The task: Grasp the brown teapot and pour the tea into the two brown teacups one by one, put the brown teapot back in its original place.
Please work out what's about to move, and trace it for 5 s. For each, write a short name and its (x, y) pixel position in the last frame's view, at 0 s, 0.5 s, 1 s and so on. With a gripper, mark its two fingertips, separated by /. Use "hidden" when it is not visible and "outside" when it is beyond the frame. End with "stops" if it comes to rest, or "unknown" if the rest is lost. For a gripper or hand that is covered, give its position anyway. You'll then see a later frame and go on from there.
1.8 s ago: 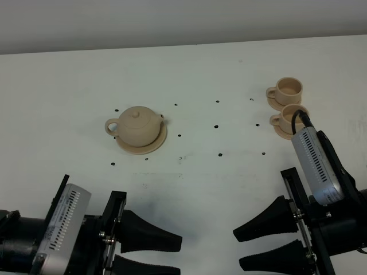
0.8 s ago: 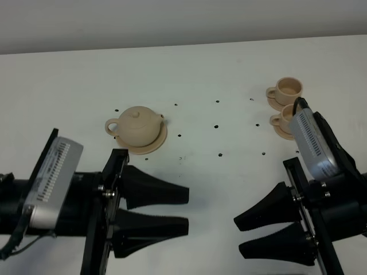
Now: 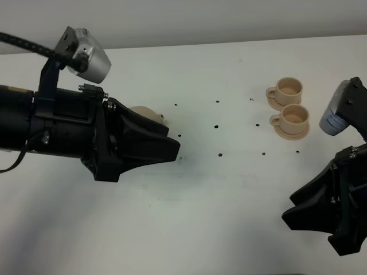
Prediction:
left gripper: (169, 133)/(178, 151) (131, 133)/(140, 141) (113, 126)/(121, 135) (110, 123)/(100, 124) (108, 118)/(85, 114) (110, 108)/(88, 103) (111, 98)/(90, 92) (117, 100)/(104, 100) (120, 103)/(113, 108) (121, 103)/(115, 109) (112, 100)/(107, 109)
right gripper: (291, 199)/(284, 219) (338, 199)/(346, 218) outside outside outside outside outside outside outside outside outside

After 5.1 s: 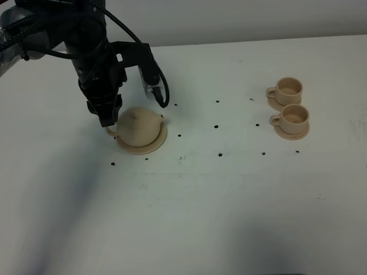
brown teapot: (138, 126) (138, 126) (138, 126) (138, 126) (139, 126) (140, 126) (140, 126) (140, 128) (149, 125) (170, 118) (192, 110)
left gripper: (110, 99)/(104, 109) (99, 100)/(95, 112) (102, 110)/(99, 122) (108, 116)/(106, 128) (114, 121)/(112, 130) (116, 124)/(115, 129) (116, 126)/(114, 130) (115, 127)/(114, 131) (123, 125)/(123, 129) (145, 119)/(145, 123) (167, 113)/(168, 117)

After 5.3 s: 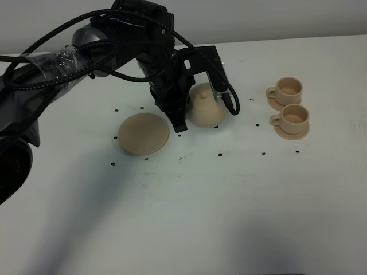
brown teapot: (206, 105) (220, 97) (220, 94) (227, 90) (245, 85) (249, 94) (254, 95) (257, 95) (262, 96) (266, 94) (266, 93)
left gripper: (181, 109)/(182, 113) (196, 102)/(197, 106) (197, 99)/(198, 103) (203, 94)/(205, 98) (220, 88)/(220, 92) (223, 94)/(224, 98) (228, 92)/(228, 96) (232, 90)/(232, 94) (237, 88)/(237, 92) (243, 83)/(242, 87) (245, 80)/(243, 84)

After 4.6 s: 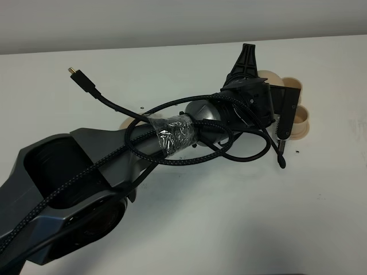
brown teapot: (266, 93) (267, 93) (269, 91) (273, 90) (275, 89) (275, 86) (276, 83) (278, 82) (277, 80) (275, 78) (277, 76)
left gripper: (244, 81)/(243, 85) (245, 80)/(244, 84) (249, 76)/(247, 80) (254, 73)/(252, 77) (256, 71)/(253, 74) (256, 68)/(253, 71) (257, 64)/(254, 68) (259, 61)/(256, 65) (257, 59)/(254, 63) (256, 57)/(253, 61) (258, 54)/(255, 58)

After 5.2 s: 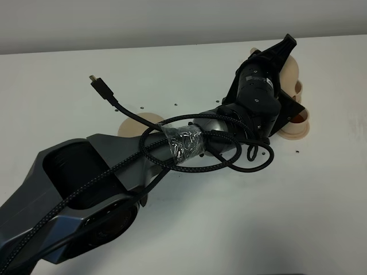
brown teapot: (278, 74) (280, 74) (281, 74) (283, 74) (282, 74) (274, 86) (265, 100) (257, 116) (250, 129) (249, 106) (251, 80)
left gripper: (260, 53)/(257, 56) (262, 53)/(259, 56) (263, 52)/(260, 56) (265, 52)/(262, 55) (264, 53)/(261, 56) (254, 69)/(252, 72) (243, 91)/(242, 94) (231, 116)/(232, 120) (225, 133)/(227, 137) (225, 112)/(226, 116) (227, 85)/(229, 89)

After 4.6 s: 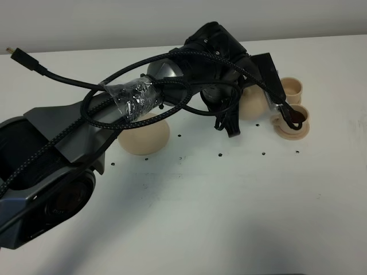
brown teapot: (249, 100) (252, 75) (256, 68) (260, 65) (262, 62) (264, 58) (270, 56) (270, 59) (269, 60) (273, 57) (278, 53)
left gripper: (225, 106)/(227, 110) (228, 80)/(229, 84) (232, 67)/(233, 71) (236, 57)/(236, 61) (240, 51)/(239, 55) (244, 45)/(242, 49) (250, 40)/(248, 44) (251, 42)/(249, 45) (252, 41)/(249, 44) (256, 37)/(254, 40) (262, 32)/(260, 35)

